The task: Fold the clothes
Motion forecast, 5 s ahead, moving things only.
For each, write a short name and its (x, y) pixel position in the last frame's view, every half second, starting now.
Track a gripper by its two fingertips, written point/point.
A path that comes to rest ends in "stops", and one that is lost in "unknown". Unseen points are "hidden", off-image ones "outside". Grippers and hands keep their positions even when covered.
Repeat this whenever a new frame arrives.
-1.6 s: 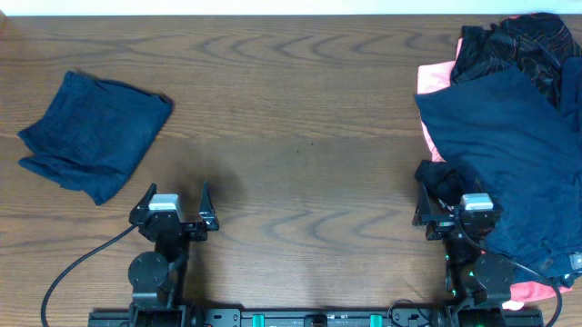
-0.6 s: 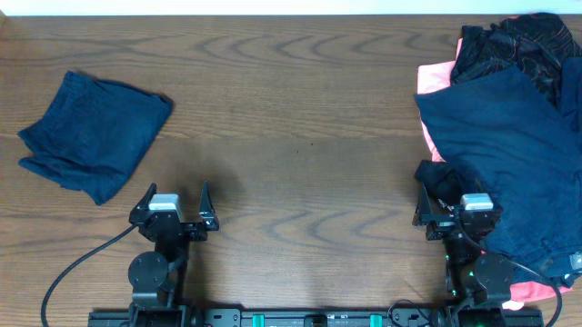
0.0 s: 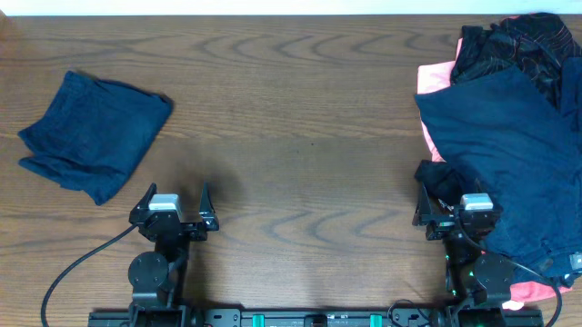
navy blue shorts: (520, 163) (520, 163) (520, 163) (520, 163) (520, 163) (514, 159) (498, 152) (482, 145) (393, 132) (382, 129) (382, 129)
robot's left gripper: (156, 185)/(205, 185) (156, 185)/(204, 185) (154, 181)/(202, 177) (156, 163)/(204, 156) (160, 166)/(207, 159) (160, 166)/(207, 159) (160, 166)/(207, 159) (160, 165)/(207, 158) (162, 165)/(208, 158) (205, 181)/(242, 168) (277, 196)/(311, 184)
robot's right gripper: (423, 183)/(474, 180) (423, 183)/(474, 180) (431, 175)/(482, 175) (434, 145)/(483, 148) (433, 152)/(470, 152) (453, 155)/(468, 154) (478, 136)/(478, 136) (403, 109)/(403, 109) (305, 96)/(321, 90) (390, 137)/(437, 140) (442, 148)/(489, 160)

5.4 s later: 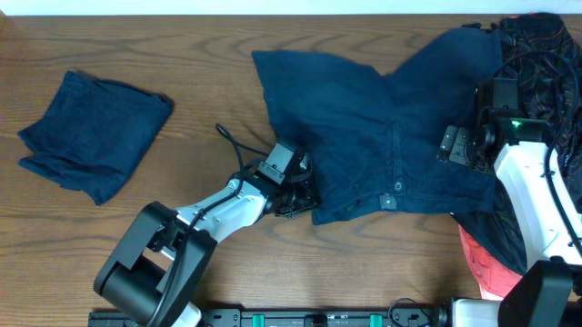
navy blue shorts: (380, 129) (327, 132) (270, 127) (268, 125) (265, 133) (256, 142) (255, 144) (255, 144) (255, 132) (291, 102) (433, 132)
robot's left gripper: (318, 203)/(321, 202) (214, 139)/(215, 139) (171, 181)/(211, 159) (243, 236)/(277, 212) (259, 240)/(260, 239) (201, 252)/(220, 236) (221, 259)/(241, 240) (223, 254)/(238, 237) (222, 228)/(222, 228) (192, 106)/(194, 106) (156, 99)/(158, 99)
robot's right gripper: (452, 150)/(499, 165) (446, 151)/(492, 166) (420, 150)/(463, 158) (409, 148)/(452, 153) (409, 149)/(452, 155) (394, 172)/(436, 177) (366, 196)/(404, 204) (374, 185)/(396, 194) (392, 183)/(392, 183) (458, 94)/(458, 94) (521, 71)/(521, 71)

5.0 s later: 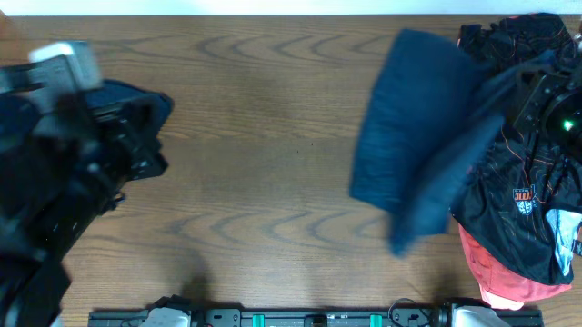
navy blue shorts: (433, 132) (435, 145) (381, 106) (371, 102) (382, 116) (382, 116) (384, 116) (380, 117) (364, 123) (333, 134) (300, 144)
robot's left gripper: (156, 99)/(158, 99) (232, 108)/(233, 108) (218, 101)/(219, 100) (224, 105)/(225, 105) (248, 156)/(282, 143) (278, 174)/(306, 153) (290, 172)/(313, 149) (295, 156)/(295, 155) (256, 123)/(257, 123) (189, 76)/(190, 76) (188, 82)/(189, 81)
robot's right gripper: (521, 71)/(521, 71) (463, 45)/(463, 45) outside (438, 104)/(438, 104) (465, 135)/(465, 135) (465, 134)/(465, 134) (465, 135)/(465, 135) (464, 135)/(464, 135) (452, 115)/(452, 115) (492, 71)/(492, 71) (507, 61)/(507, 61)

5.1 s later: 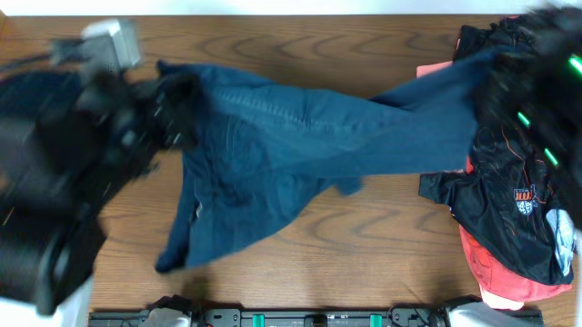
navy blue shorts: (296, 145) (332, 75) (361, 21) (344, 74) (327, 127) (325, 129) (317, 127) (309, 124) (307, 124) (303, 133) (282, 154)
robot's left gripper: (197, 71)/(198, 71) outside (232, 39)/(233, 39) (248, 191)/(249, 191) (248, 223)/(249, 222) (215, 133)/(216, 133) (205, 118)/(213, 111) (201, 153)/(220, 133) (199, 160)/(227, 139) (224, 157)/(225, 156) (206, 171)/(206, 171)
robot's right gripper: (490, 53)/(490, 53) outside (493, 34)/(493, 34) (483, 162)/(483, 162) (476, 163)/(476, 163) (411, 55)/(411, 55) (374, 35)/(375, 35) (365, 88)/(386, 89) (353, 108)/(376, 105) (350, 107)/(370, 105) (298, 159)/(305, 156)

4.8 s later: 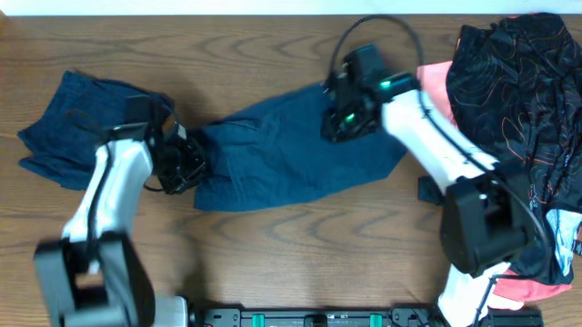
navy blue shorts: (296, 150) (255, 163) (271, 158) (287, 153) (297, 151) (303, 150) (305, 152) (314, 168) (318, 169) (318, 168) (323, 169)
robot's left gripper: (210, 175)/(211, 174) (197, 162)/(198, 161) (201, 163)/(202, 163) (241, 145)/(242, 145) (299, 120)/(310, 117) (256, 86)/(273, 79) (254, 129)/(271, 122) (270, 175)/(276, 171) (254, 144)/(289, 137) (262, 148)/(295, 146) (301, 159)/(303, 160)
robot's right gripper: (323, 134)/(331, 133) (249, 195)/(255, 191) (270, 162)/(282, 155) (330, 161)/(341, 157) (328, 166)/(338, 162) (367, 116)/(381, 115) (316, 134)/(328, 131) (355, 181)/(364, 179) (359, 158)/(380, 154) (359, 161)/(382, 157) (362, 164)/(385, 159)

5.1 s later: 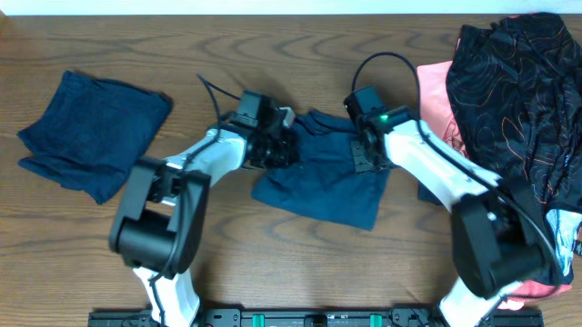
navy blue shorts: (324, 170) (156, 74) (98, 134) (106, 140) (99, 140) stops
robot's left gripper: (296, 157)/(297, 157) (142, 66)/(143, 66) (51, 143)/(63, 127) (54, 139)/(76, 105) (181, 167)/(221, 151) (175, 211)/(221, 202) (155, 216)/(205, 209) (148, 227)/(199, 221) stops
robot's right gripper: (365, 163)/(388, 159) (400, 133)/(428, 133) (399, 137)/(427, 138) (398, 139)/(428, 139) (370, 136)/(413, 136) (402, 163)/(445, 172) (412, 176)/(460, 180) (416, 230)/(464, 235) (423, 234)/(471, 240) (429, 199)/(481, 197) (426, 182)/(478, 180)

